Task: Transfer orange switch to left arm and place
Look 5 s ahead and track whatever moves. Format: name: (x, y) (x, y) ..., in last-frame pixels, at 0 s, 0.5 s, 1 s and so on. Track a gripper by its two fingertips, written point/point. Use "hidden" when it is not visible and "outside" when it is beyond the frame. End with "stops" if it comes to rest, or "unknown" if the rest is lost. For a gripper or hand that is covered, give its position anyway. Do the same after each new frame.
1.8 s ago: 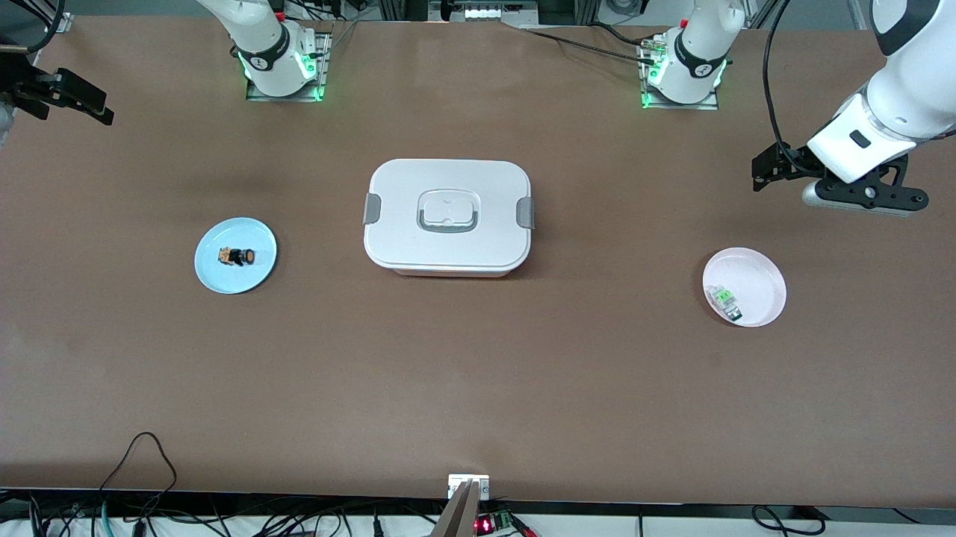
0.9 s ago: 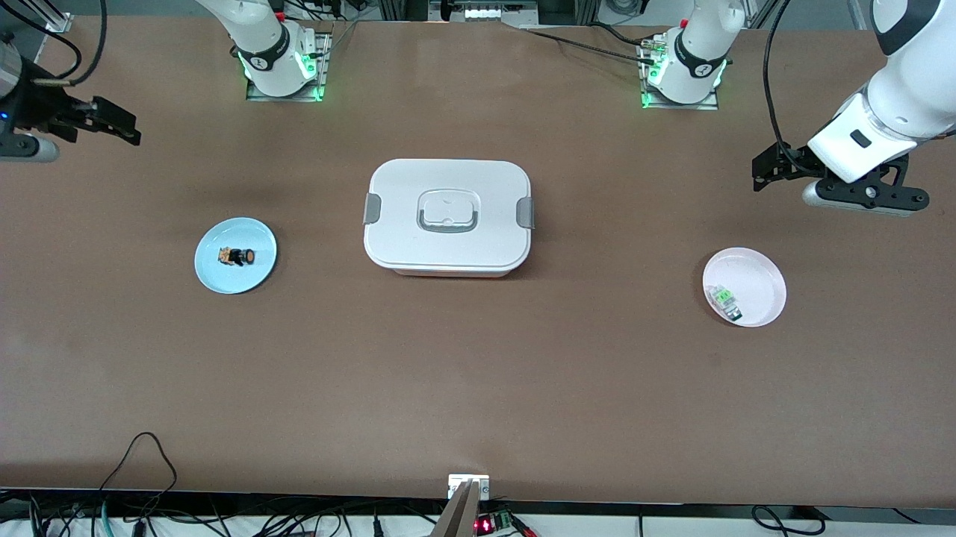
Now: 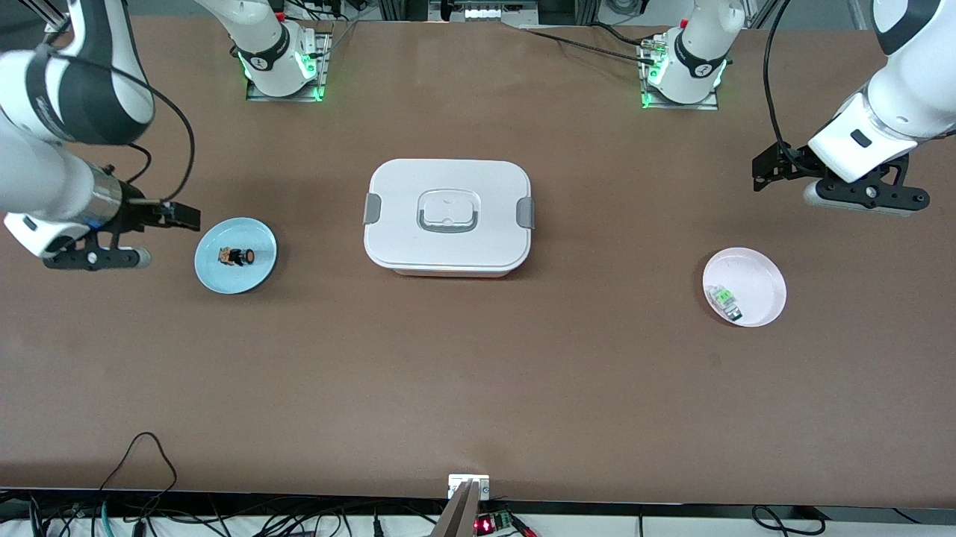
robot's right gripper: (145, 225)/(196, 225) (184, 257)/(230, 255) (196, 254)/(239, 253) (196, 262)/(237, 258) (204, 262)/(243, 258) (209, 260)/(247, 256) (212, 259)/(250, 255) (215, 261)/(253, 256) (216, 259)/(253, 255) (222, 256)/(252, 252) (231, 253)/(259, 251)

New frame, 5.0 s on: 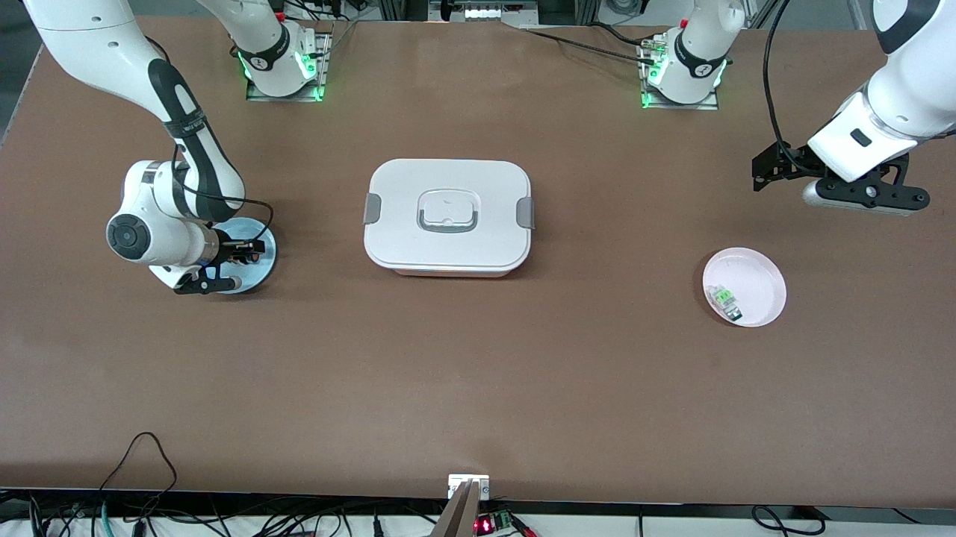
orange and black switch: (245, 252) (240, 243) (234, 235) (278, 211) (319, 200) (354, 207) (382, 207) (413, 209) (448, 203) (482, 197) (494, 197)
robot's left gripper: (757, 186)/(814, 193) (757, 186)/(814, 193) (756, 186)/(814, 193) (756, 186)/(814, 193) (756, 186)/(814, 193) (756, 186)/(814, 193) (734, 175)/(786, 185) (684, 160)/(725, 177) (624, 155)/(637, 183) (592, 176)/(594, 204) (557, 194)/(565, 219)
robot's right gripper: (230, 253)/(258, 250) (219, 258)/(249, 254) (210, 242)/(245, 235) (270, 215)/(301, 199) (315, 211)/(338, 185) (355, 223)/(373, 183) (390, 234)/(397, 189) (429, 232)/(429, 189) (455, 224)/(453, 180) (499, 220)/(498, 177) (508, 221)/(509, 178)

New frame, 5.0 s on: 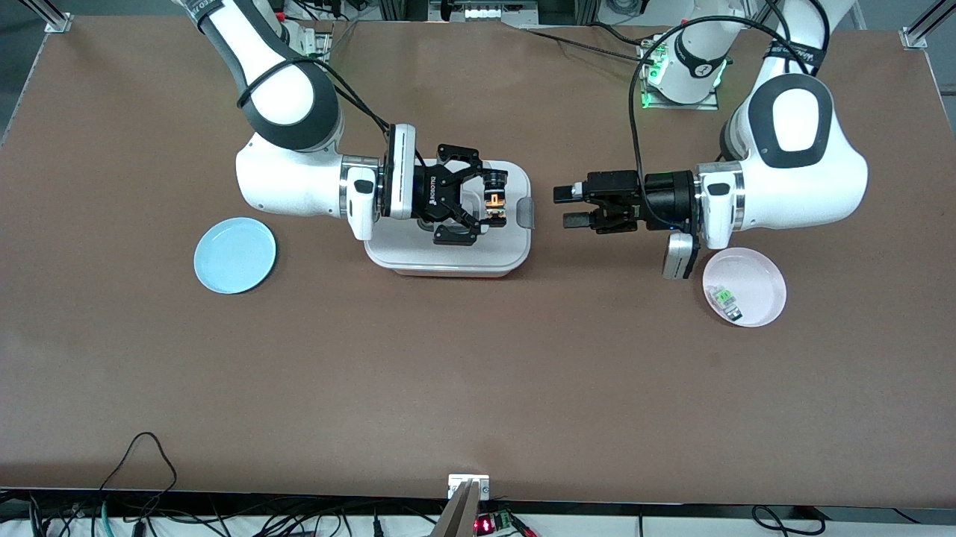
orange and black switch: (494, 197) (494, 197) (494, 197) (495, 198) (496, 199) (498, 202) (505, 206) (535, 212) (576, 222) (637, 239) (698, 256)
robot's left gripper: (556, 196)/(563, 220) (539, 208)/(543, 221) (502, 197)/(512, 209) (488, 195)/(497, 204) (488, 199)/(494, 204) (491, 201)/(497, 207) (498, 205)/(505, 212) (524, 205)/(535, 216) (569, 215)/(581, 228) (641, 238)/(651, 254) (709, 246)/(718, 264)
robot's right gripper: (508, 221)/(509, 178) (509, 221)/(509, 178) (509, 221)/(510, 178) (509, 221)/(510, 179) (509, 223)/(509, 181) (505, 228)/(506, 176) (496, 236)/(498, 181) (480, 246)/(483, 192) (430, 255)/(433, 204) (362, 264)/(379, 217) (312, 264)/(351, 233)

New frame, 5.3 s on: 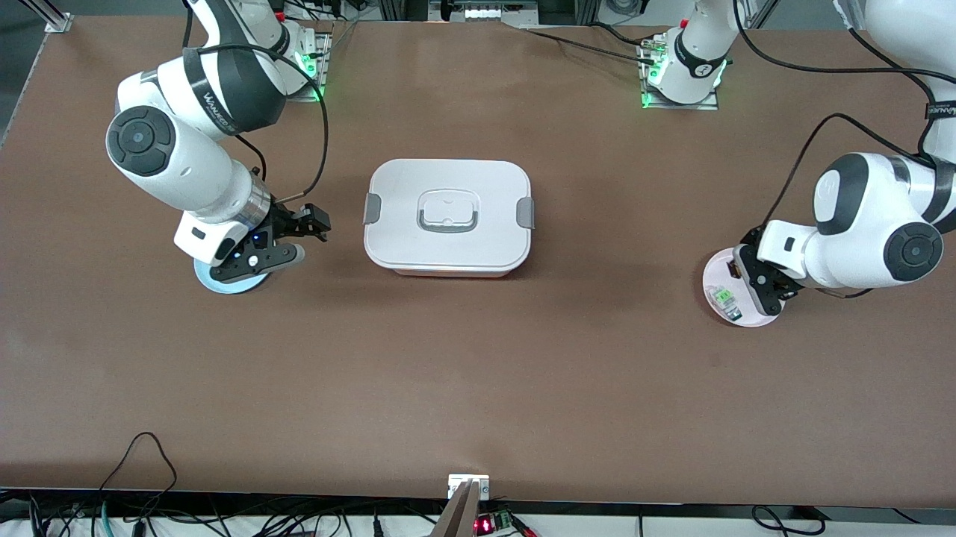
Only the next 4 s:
orange and black switch: (739, 267) (764, 285) (754, 291) stops
robot's left gripper: (740, 256)/(748, 274) (765, 274)/(772, 292) (755, 283)/(761, 300) (757, 275)/(765, 308) (771, 257)/(779, 299) (792, 216)/(811, 261) (769, 190)/(824, 212) (757, 193)/(814, 198) (755, 188)/(812, 192)
robot's right gripper: (274, 251)/(322, 238) (206, 210)/(261, 213) (106, 204)/(165, 211) (27, 193)/(94, 196) (44, 182)/(107, 185) (39, 160)/(102, 164) (41, 160)/(103, 164) (43, 152)/(105, 157) (40, 151)/(103, 155)

